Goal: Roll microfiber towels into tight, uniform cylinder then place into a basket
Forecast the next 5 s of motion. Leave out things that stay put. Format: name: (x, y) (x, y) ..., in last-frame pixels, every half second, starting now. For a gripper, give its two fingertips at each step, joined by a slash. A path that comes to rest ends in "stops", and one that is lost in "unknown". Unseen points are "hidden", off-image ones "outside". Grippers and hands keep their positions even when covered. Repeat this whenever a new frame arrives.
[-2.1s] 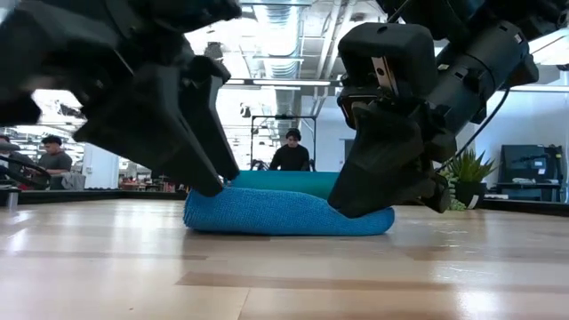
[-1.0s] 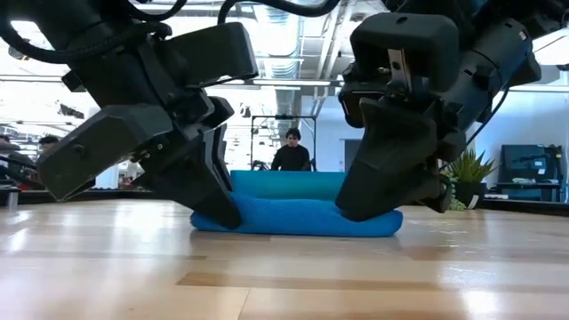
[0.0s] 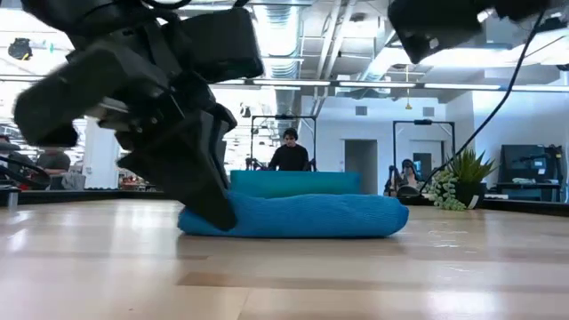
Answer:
blue microfiber towel: (294, 215) (289, 214) (286, 212) (295, 211) (321, 210) (314, 208) (347, 213) (377, 219) (389, 221) (396, 214) (397, 212)
left gripper: (229, 226)/(230, 199) (228, 221)/(229, 196) (227, 218)/(229, 192) (226, 208)/(229, 185) (216, 173)/(228, 158) (210, 152)/(228, 141) (236, 156)/(252, 148) (273, 195)/(284, 187) (291, 217)/(301, 210) stops
right gripper: (415, 61)/(412, 55) (386, 171)/(366, 146) (357, 233)/(341, 200) (348, 224)/(355, 199) (372, 222)/(381, 197) (359, 218)/(373, 196) (398, 217)/(403, 195) (424, 216)/(423, 194) (415, 212)/(422, 191) (414, 149)/(430, 177) (397, 65)/(388, 59)

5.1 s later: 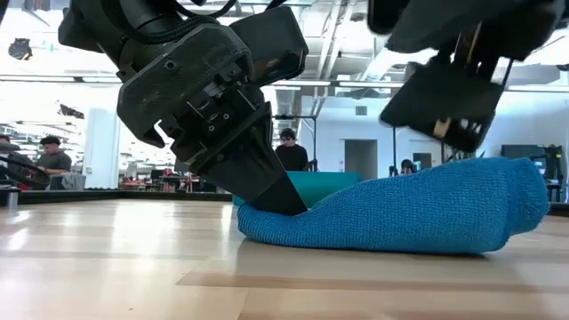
blue microfiber towel: (397, 212) (393, 219) (388, 222) (387, 222) (389, 223) (388, 222) (387, 220) (388, 220) (392, 220) (402, 220) (412, 220)
left gripper: (296, 217)/(306, 210) (298, 217)/(307, 210) (298, 199)/(307, 192) (303, 182)/(307, 176) (323, 210)/(320, 201) (333, 219)/(323, 210) (335, 219)/(323, 210) (339, 219)/(326, 210) (342, 221)/(329, 211) (342, 221)/(330, 211) (303, 203)/(296, 196)
right gripper: (393, 48)/(377, 30) (410, 203)/(410, 192) (416, 221)/(410, 211) (416, 221)/(409, 211) (417, 221)/(410, 211) (443, 187)/(438, 177) (457, 150)/(453, 144) (423, 160)/(423, 142) (392, 162)/(398, 128) (395, 203)/(397, 177) (406, 221)/(404, 196)

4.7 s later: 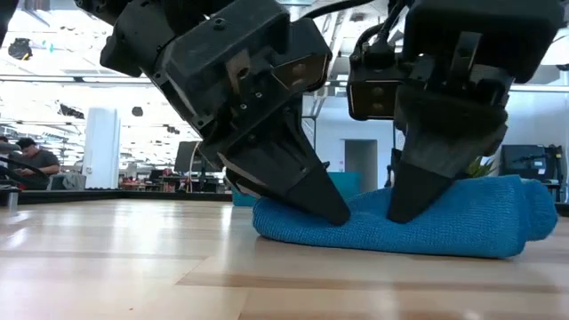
blue microfiber towel: (405, 220) (416, 220) (382, 163) (332, 117) (312, 111) (301, 147) hidden hidden hidden hidden hidden
left gripper: (342, 221)/(331, 212) (277, 191)/(272, 186) (225, 167)/(191, 173) (222, 123)/(230, 148) (243, 92)/(249, 112) (234, 85)/(241, 103) (228, 93)/(235, 109) (226, 101)/(232, 117) (227, 104)/(231, 119) (219, 93)/(224, 106) (192, 74)/(196, 84)
right gripper: (397, 220)/(397, 196) (413, 221)/(409, 196) (385, 160)/(387, 143) (335, 117)/(344, 105) (312, 112)/(320, 102) (303, 148)/(310, 140) (304, 173)/(311, 166) (307, 185)/(313, 178) (308, 184)/(315, 178) (313, 150)/(316, 144) (331, 71)/(328, 67)

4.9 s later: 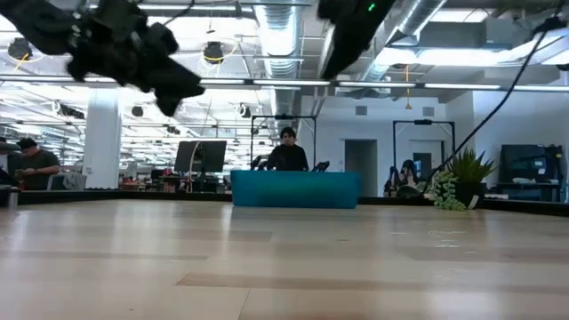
left gripper: (200, 80)/(204, 91) (160, 49)/(163, 58) (150, 76)/(151, 80) (143, 71)/(144, 74) stops
right gripper: (326, 79)/(323, 75) (351, 41)/(348, 36) (381, 50)/(378, 45) (403, 72)/(400, 67) (421, 90)/(419, 84) (434, 89)/(435, 82) (441, 89)/(441, 83) (437, 92)/(438, 85) stops

